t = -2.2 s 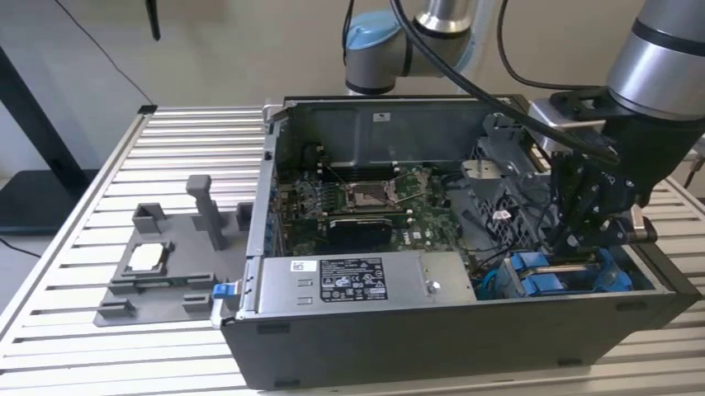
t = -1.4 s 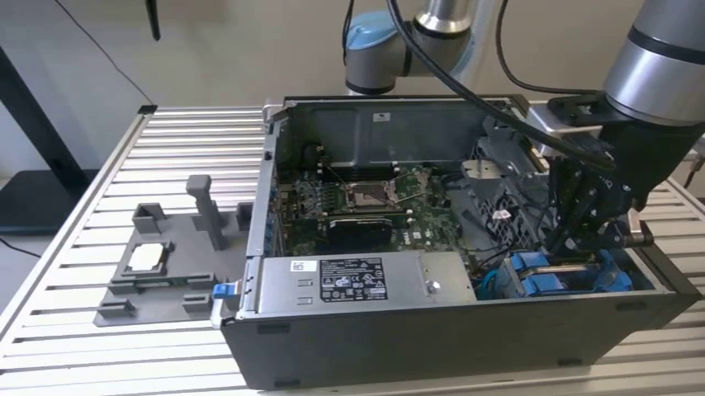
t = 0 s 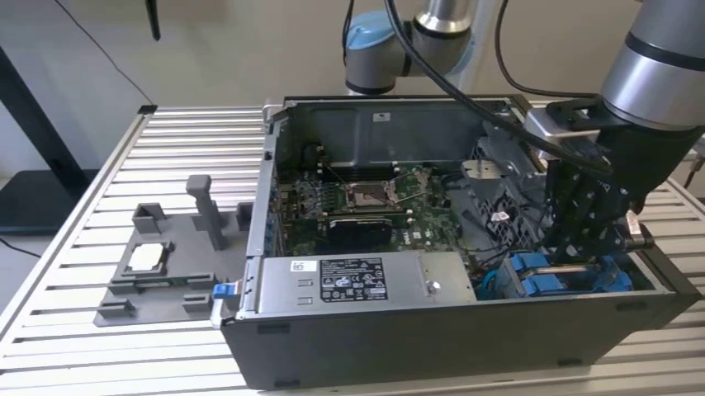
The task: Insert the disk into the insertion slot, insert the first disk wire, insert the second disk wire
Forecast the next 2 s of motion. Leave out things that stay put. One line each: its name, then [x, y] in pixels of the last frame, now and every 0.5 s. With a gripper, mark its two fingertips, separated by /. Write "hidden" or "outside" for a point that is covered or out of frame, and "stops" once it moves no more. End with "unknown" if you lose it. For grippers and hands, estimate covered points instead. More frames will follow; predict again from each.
gripper: [552, 248]/[558, 258] [554, 241]/[563, 255] [562, 229]/[572, 244] [568, 220]/[578, 235] [570, 216]/[581, 231]

